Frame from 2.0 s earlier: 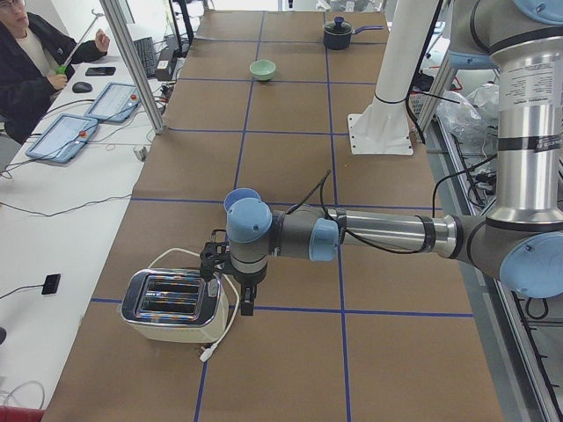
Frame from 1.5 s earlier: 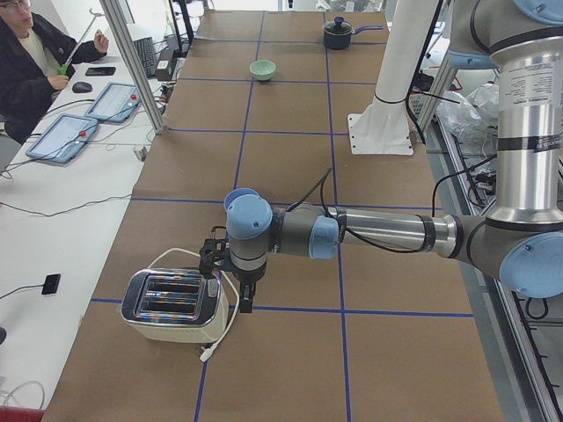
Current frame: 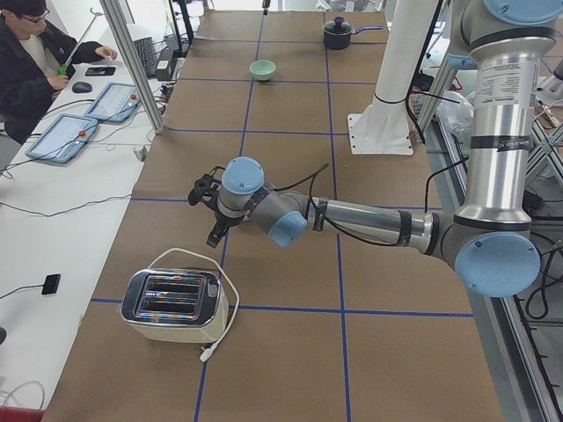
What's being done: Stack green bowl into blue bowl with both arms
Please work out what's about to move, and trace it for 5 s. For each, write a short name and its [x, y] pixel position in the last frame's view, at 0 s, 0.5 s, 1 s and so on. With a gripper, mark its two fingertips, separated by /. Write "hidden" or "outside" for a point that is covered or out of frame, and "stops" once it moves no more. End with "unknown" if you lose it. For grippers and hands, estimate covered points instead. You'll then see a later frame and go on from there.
blue bowl: hidden hidden [241, 205] [242, 203] [246, 196] [258, 170] [271, 144] [281, 124] stops
robot's left gripper: [215, 242]/[231, 218] [229, 232]/[237, 211] [232, 227]/[240, 208] [238, 223]/[241, 216] [237, 208]/[237, 207] [242, 165]/[242, 164] [270, 138]/[270, 137] [278, 134]/[278, 133] [279, 135]/[279, 134] [275, 134]/[277, 124] [252, 145]/[260, 129]
robot's right gripper: [264, 16]/[263, 9] [263, 28]/[262, 20] [263, 28]/[262, 20] [263, 28]/[262, 20] [263, 28]/[262, 20] [262, 28]/[262, 20] [262, 28]/[262, 20] [262, 28]/[262, 20] [262, 28]/[262, 20] [262, 28]/[262, 21] [263, 36]/[262, 28]

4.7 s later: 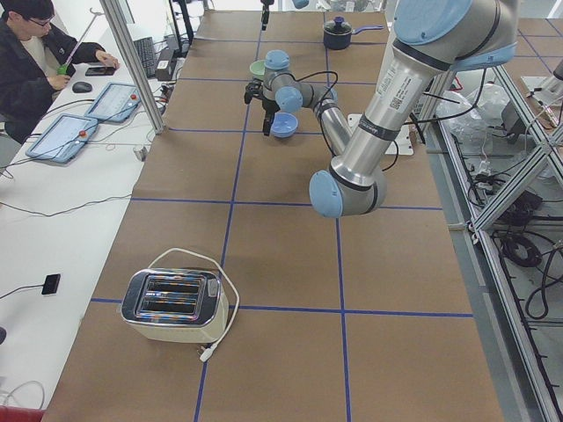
green bowl: [262, 69] [262, 69] [262, 69] [263, 69] [265, 69] [266, 69] [266, 77] [265, 85] [272, 99] [281, 116] [283, 119]
robot's left gripper: [267, 135]/[271, 121] [235, 163]/[246, 145] [199, 219]/[218, 197] [199, 281]/[216, 249] [216, 322]/[227, 285] [221, 327]/[232, 290] [224, 329]/[234, 291] [230, 329]/[237, 291] [233, 331]/[239, 293] stops
robot's right gripper: [263, 30]/[262, 23] [262, 43]/[261, 34] [263, 55]/[261, 47] [264, 63]/[262, 56] [266, 67]/[264, 61] [265, 64]/[264, 63] [257, 60]/[257, 60] [262, 74]/[262, 74] [278, 101]/[278, 100] [285, 110]/[285, 110] [285, 112]/[285, 112]

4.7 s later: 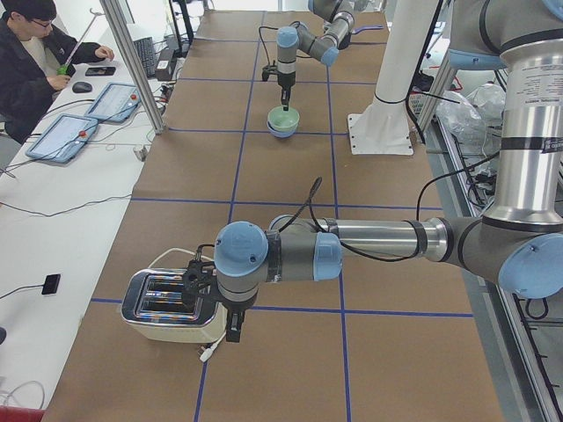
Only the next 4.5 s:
robot's left gripper: [234, 331]/[240, 294] [234, 331]/[240, 294] [234, 331]/[240, 294] [235, 332]/[240, 294] [235, 319]/[237, 284] [237, 313]/[240, 278] [240, 311]/[242, 276] [244, 312]/[246, 278] stops
robot's right gripper: [285, 111]/[285, 111] [284, 113]/[285, 112] [283, 115]/[284, 113] [274, 110]/[277, 102] [246, 71]/[249, 62] [250, 34]/[249, 26] [273, 13]/[272, 4] [286, 8]/outside stops

